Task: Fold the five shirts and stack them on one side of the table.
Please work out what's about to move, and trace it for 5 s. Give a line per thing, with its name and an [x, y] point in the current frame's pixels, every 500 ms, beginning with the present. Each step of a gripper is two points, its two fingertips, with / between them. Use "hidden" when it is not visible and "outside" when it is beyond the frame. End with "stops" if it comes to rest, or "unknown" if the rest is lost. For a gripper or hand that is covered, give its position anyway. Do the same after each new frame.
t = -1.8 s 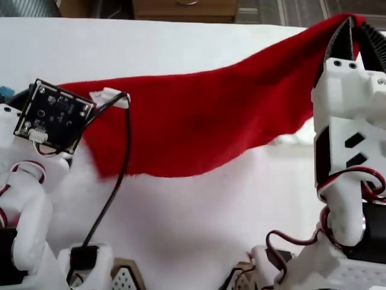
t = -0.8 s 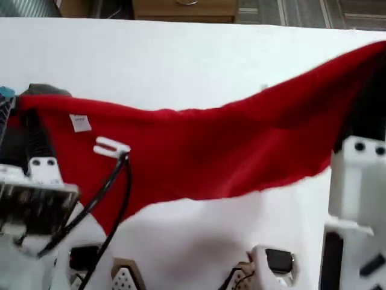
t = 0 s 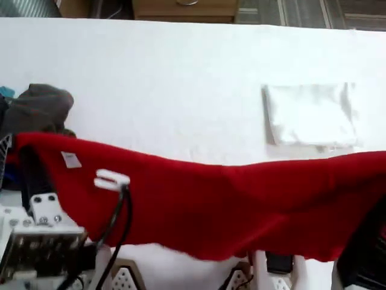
red T-shirt: [208, 202] [211, 170] [198, 123] [191, 129] [188, 132] [188, 131] [189, 135] [191, 143] [193, 151] [195, 155] [195, 158]
left gripper: [11, 135]/[26, 147] [30, 111]/[41, 120] [68, 68]/[76, 73] [90, 66]/[97, 70] [104, 72]/[110, 75] [104, 76]/[110, 78] [106, 84]/[112, 87] [109, 107]/[115, 108] [108, 136]/[114, 138] [106, 162]/[112, 164] [103, 181]/[109, 183]
right gripper: [385, 187]/[385, 193] [383, 100]/[385, 106] [306, 5]/[317, 8] [267, 27]/[276, 30] [245, 41]/[252, 41] [243, 37]/[250, 38] [250, 40]/[257, 41] [261, 54]/[268, 55] [265, 77]/[272, 78] [270, 120]/[277, 120] [275, 160]/[282, 160]

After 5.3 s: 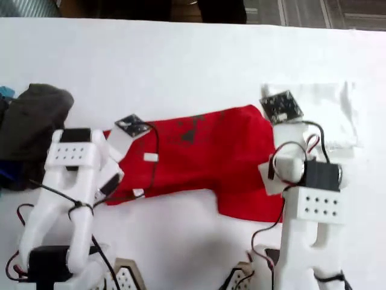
red T-shirt: [195, 161] [194, 162] [194, 162] [192, 160] [189, 158] [186, 156] [186, 155] stops
left gripper: [100, 192]/[106, 194] [101, 196]/[108, 199] [100, 189]/[119, 187] [98, 170]/[117, 168] [96, 149]/[112, 149] [95, 127]/[107, 129] [93, 126]/[105, 128] [92, 125]/[103, 127] stops
right gripper: [277, 179]/[284, 179] [274, 198]/[282, 198] [280, 190]/[296, 190] [274, 167]/[291, 167] [265, 142]/[280, 141] [255, 117]/[270, 115] [278, 108]/[292, 109] [300, 99]/[315, 102] [319, 97]/[333, 102] [331, 106]/[342, 110] [344, 115]/[352, 119]

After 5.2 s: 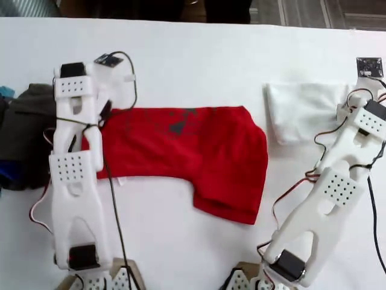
folded white shirt: [315, 115] [338, 116] stops
left gripper: [91, 124]/[101, 126] [91, 124]/[101, 126] [91, 124]/[101, 126] [84, 112]/[97, 112] [85, 129]/[98, 130] [90, 151]/[103, 152] [89, 158]/[101, 161] [88, 161]/[100, 164] stops
right gripper: [349, 119]/[356, 122] [370, 125]/[376, 128] [361, 115]/[373, 120] [335, 104]/[349, 109] [308, 90]/[323, 93] [275, 95]/[290, 96] [250, 116]/[264, 116] [240, 123]/[252, 123] [240, 121]/[251, 121] [248, 113]/[260, 113] [242, 142]/[255, 139]

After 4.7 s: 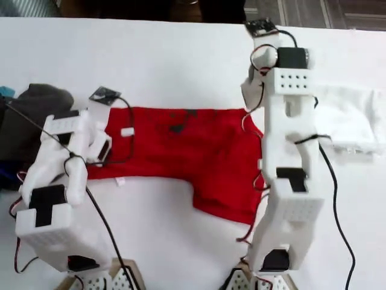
red T-shirt: [185, 153] [185, 153] [185, 153] [185, 153] [185, 153] [185, 153] [184, 152] [181, 149] [179, 147] [176, 145] [173, 143]
right gripper: [253, 108]/[265, 108] [235, 166]/[248, 161] [265, 164]/[279, 164] [266, 165]/[280, 164] [235, 192]/[248, 186] [223, 212]/[235, 205] [223, 207]/[235, 201] [225, 192]/[234, 188] [226, 178]/[234, 174] [229, 154]/[237, 151] [233, 128]/[242, 126]

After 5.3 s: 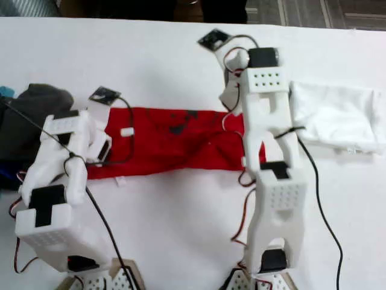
right gripper: [235, 113]/[245, 111] [227, 159]/[238, 155] [247, 164]/[256, 160] [255, 154]/[263, 151] [231, 153]/[239, 150] [211, 154]/[219, 149] [228, 146]/[235, 143] [244, 138]/[252, 136] [240, 122]/[248, 119] [239, 119]/[247, 116] [252, 120]/[261, 119]

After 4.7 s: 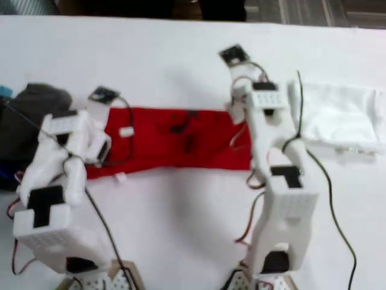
folded white shirt: [337, 117] [337, 117] [337, 117] [336, 117] [329, 117] [323, 116] [320, 116] stops
left gripper: [87, 161]/[100, 164] [87, 161]/[100, 164] [87, 161]/[100, 164] [87, 161]/[100, 164] [87, 161]/[100, 164] [88, 161]/[100, 164] [88, 161]/[100, 164] [83, 155]/[101, 158] [77, 148]/[102, 149] [74, 148]/[102, 149] [72, 154]/[101, 155]
right gripper: [240, 121]/[248, 119] [261, 119]/[270, 118] [281, 116]/[292, 118] [288, 116]/[298, 118] [287, 115]/[296, 117] [285, 112]/[294, 113] [280, 108]/[291, 110] [280, 118]/[292, 119] [281, 131]/[293, 131] [284, 154]/[297, 152] [288, 182]/[302, 180]

